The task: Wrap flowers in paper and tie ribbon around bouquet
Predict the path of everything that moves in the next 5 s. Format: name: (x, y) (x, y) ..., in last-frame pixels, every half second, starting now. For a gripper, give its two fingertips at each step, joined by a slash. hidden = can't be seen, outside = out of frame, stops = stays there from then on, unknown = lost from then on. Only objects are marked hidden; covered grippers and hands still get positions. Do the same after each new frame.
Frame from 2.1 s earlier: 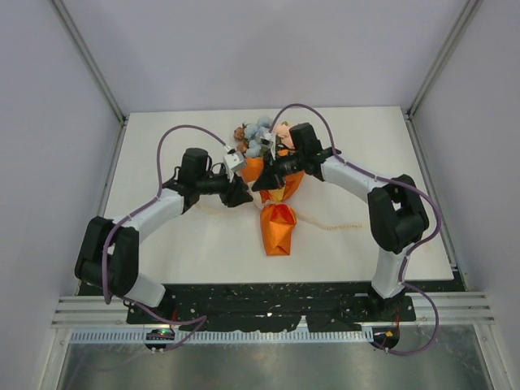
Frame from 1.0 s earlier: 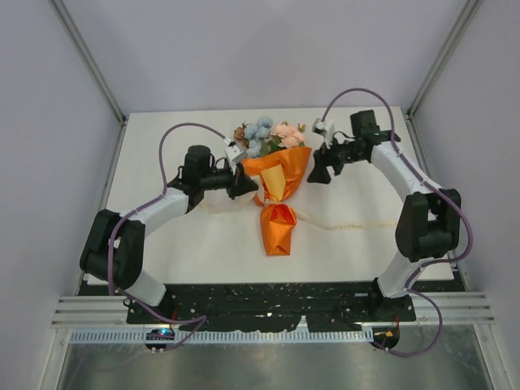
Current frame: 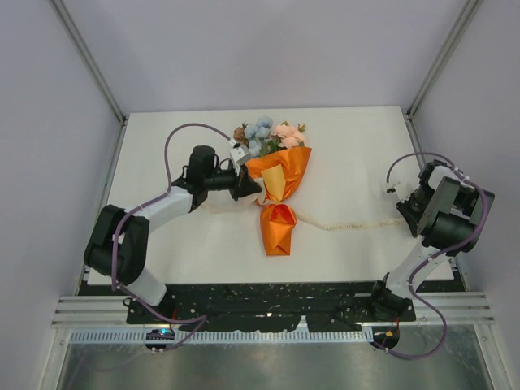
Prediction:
cream ribbon: (297, 214) (285, 192) (260, 179) (250, 198) (250, 200) (250, 200) (246, 199) (246, 199) (246, 199) (250, 199) (260, 201)
robot's left gripper: (262, 188)/(262, 189) (262, 188)/(262, 188) (255, 190)/(255, 190) (255, 187)/(255, 187) (258, 184)/(258, 184) (260, 186)/(260, 186) (209, 170)/(228, 169) (197, 181)/(211, 176) (206, 184)/(208, 183) (198, 178)/(198, 178) (256, 208)/(256, 209)
robot's right gripper: (415, 236)/(418, 234) (335, 127)/(336, 126) (232, 115)/(232, 115) (249, 147)/(257, 141) (256, 191)/(263, 181) (255, 179)/(256, 177) (261, 188)/(261, 188) (262, 191)/(263, 190) (264, 189)/(264, 189) (274, 176)/(275, 176) (274, 169)/(274, 169)

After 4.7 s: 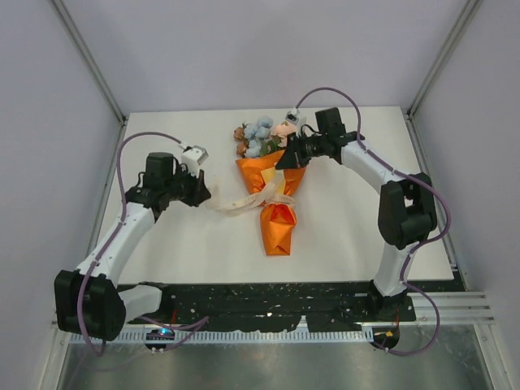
cream ribbon: (253, 199) (266, 203) (267, 205) (267, 206) (267, 207) (267, 210) (267, 210) (267, 210) (269, 210) (271, 208) (273, 208)
robot's left gripper: (211, 195)/(211, 195) (304, 189)/(304, 189) (322, 181)/(321, 193) (284, 170)/(289, 182) (226, 164)/(236, 168) (231, 179)/(239, 185) (250, 201)/(260, 212) (251, 210)/(262, 218) (255, 214)/(257, 215) (252, 213)/(253, 213) (251, 213)/(251, 213)
robot's right gripper: (276, 168)/(276, 168) (273, 172)/(274, 171) (278, 167)/(278, 167) (276, 167)/(276, 167) (246, 202)/(246, 202) (268, 207)/(272, 192) (297, 211)/(300, 197) (292, 219)/(294, 204) (294, 214)/(294, 209) (298, 204)/(298, 204) (316, 205)/(316, 205)

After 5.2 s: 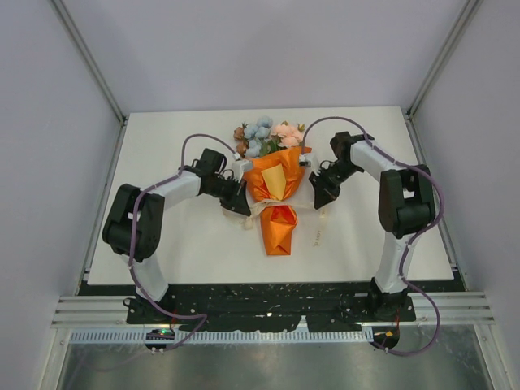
robot's left gripper: (250, 213)/(250, 213) (252, 214)/(252, 214) (252, 213)/(252, 214) (252, 212)/(253, 213) (252, 211)/(253, 212) (246, 211)/(252, 213) (257, 182)/(258, 182) (273, 195)/(273, 195) (275, 201)/(275, 201) stops
robot's right gripper: (315, 208)/(315, 207) (310, 206)/(315, 198) (276, 192)/(278, 184) (272, 199)/(274, 191) (272, 204)/(273, 194) (273, 198)/(273, 197) (273, 198)/(273, 198) (275, 202)/(275, 201) stops

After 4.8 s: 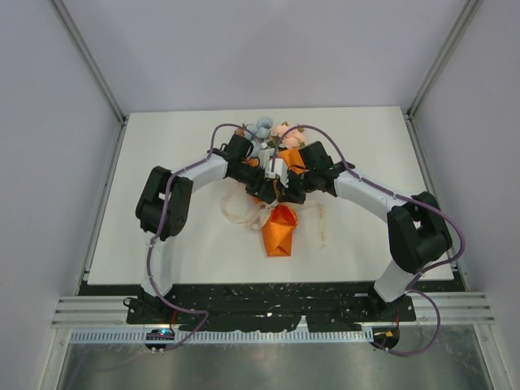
robot's left gripper: (273, 202)/(278, 204) (273, 201)/(278, 203) (275, 201)/(275, 201) (274, 197)/(280, 200) (277, 200)/(277, 201) (281, 190)/(281, 190) (278, 191)/(278, 191) (278, 190)/(278, 190) (278, 190)/(278, 190) (277, 191)/(277, 191) (274, 192)/(274, 192)
robot's right gripper: (278, 200)/(278, 200) (278, 201)/(278, 201) (278, 202)/(278, 201) (278, 202)/(278, 202) (279, 202)/(279, 201) (281, 203)/(281, 201) (282, 206)/(285, 189) (263, 224)/(261, 196) (255, 227)/(247, 200) (258, 224)/(255, 216) (266, 199)/(266, 199)

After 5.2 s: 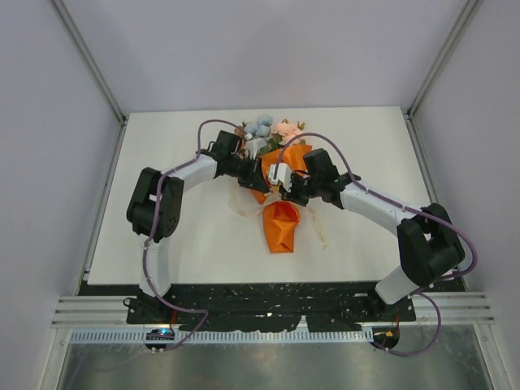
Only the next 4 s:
robot's left gripper: (269, 191)/(269, 191) (248, 194)/(248, 194) (252, 195)/(252, 195) (245, 195)/(245, 195) (233, 197)/(233, 197) (228, 197)/(228, 197) (223, 198)/(223, 197) (216, 194)/(220, 193) (213, 178)/(231, 181)
robot's right gripper: (282, 198)/(282, 198) (301, 210)/(301, 209) (299, 208)/(299, 208) (299, 198)/(300, 198) (312, 199)/(312, 199) (314, 204)/(314, 204) (320, 206)/(321, 206) (326, 208)/(327, 208) (300, 206)/(301, 206)

